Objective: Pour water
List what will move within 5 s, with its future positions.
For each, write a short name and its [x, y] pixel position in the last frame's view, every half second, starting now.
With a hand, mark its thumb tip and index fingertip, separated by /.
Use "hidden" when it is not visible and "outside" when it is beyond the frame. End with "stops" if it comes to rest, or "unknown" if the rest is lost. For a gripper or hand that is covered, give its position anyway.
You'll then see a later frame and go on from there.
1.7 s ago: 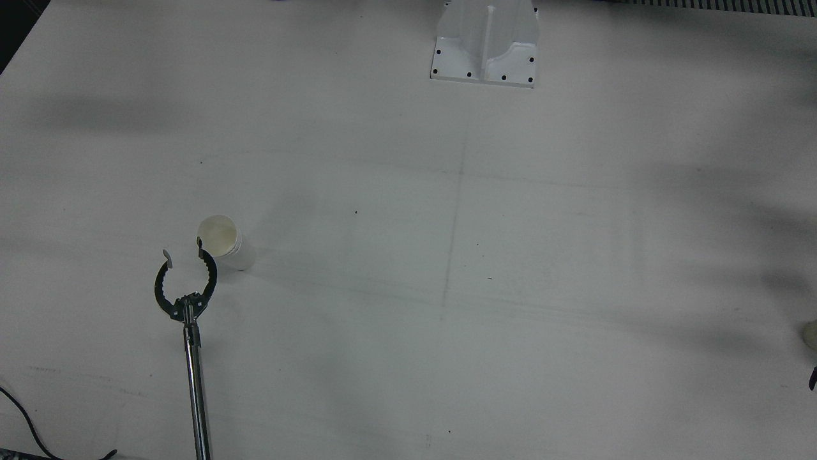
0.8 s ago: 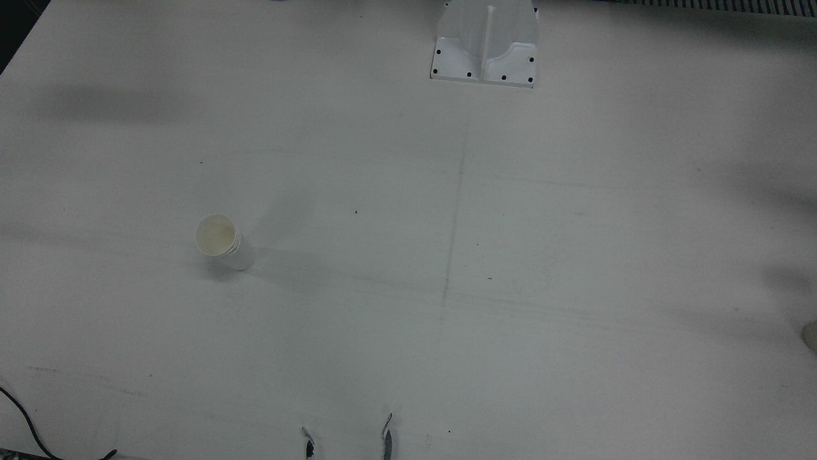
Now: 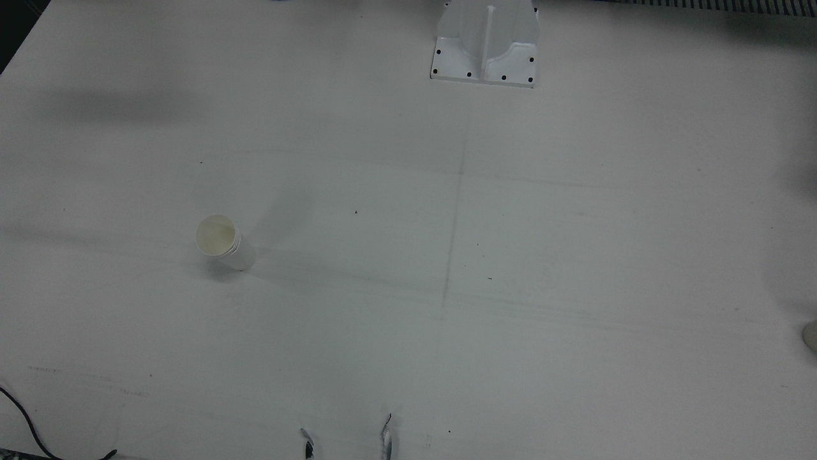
left robot hand: outside outside outside [20, 90]/[0, 201] [23, 100]/[0, 212] [25, 110]/[0, 223] [25, 112]/[0, 226] [25, 114]/[0, 229] [27, 117]/[0, 232] [37, 123]/[3, 238] [90, 139]/[27, 255]

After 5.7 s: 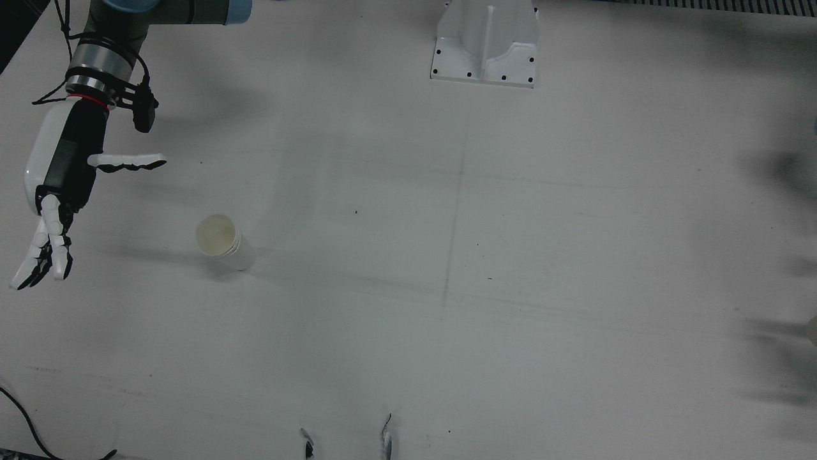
left robot hand: [165, 161]/[61, 277] [174, 178]/[80, 286] [207, 191]/[127, 290] [239, 195]/[168, 287] [233, 198]/[159, 286] [224, 202]/[146, 285] [216, 206]/[133, 285] [233, 206]/[155, 284] [256, 205]/[182, 284] [261, 207]/[189, 285] [262, 209]/[191, 288]

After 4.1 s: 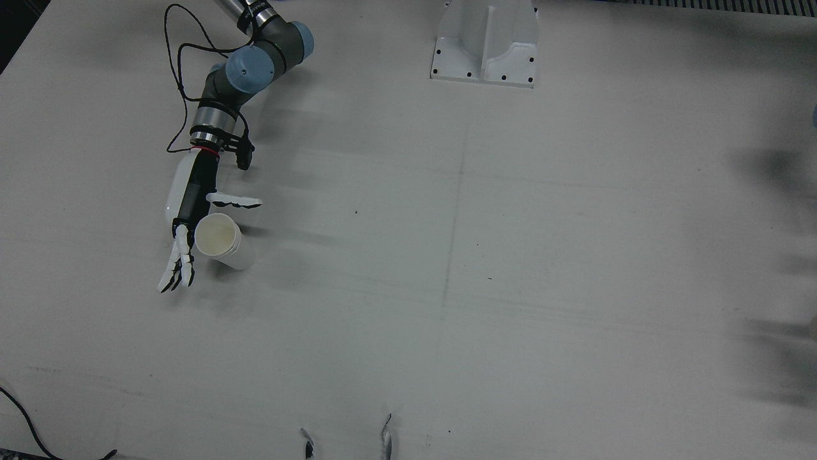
white paper cup: [225, 241] [225, 241] [225, 241] [230, 241] [237, 239] [245, 238] [224, 225] [198, 209] [206, 195] [255, 176] [304, 157]
beige cup: [813, 332] [813, 332] [813, 332] [813, 332] [812, 331] [812, 331] [729, 321] [608, 293] [470, 218] [457, 204] [444, 191]
left robot hand: [260, 204]/[188, 284] [262, 207]/[189, 286] [263, 210]/[191, 288] [266, 216]/[205, 282] [271, 223]/[223, 273] [276, 230]/[241, 264] [256, 221]/[223, 254] [234, 208]/[197, 244] [243, 192]/[208, 234] [277, 162]/[257, 219] [311, 132]/[307, 204]
right robot hand: outside outside outside outside outside outside outside [588, 265]/[567, 316] [466, 188]/[433, 234] [457, 175]/[421, 220] [448, 162]/[408, 207]

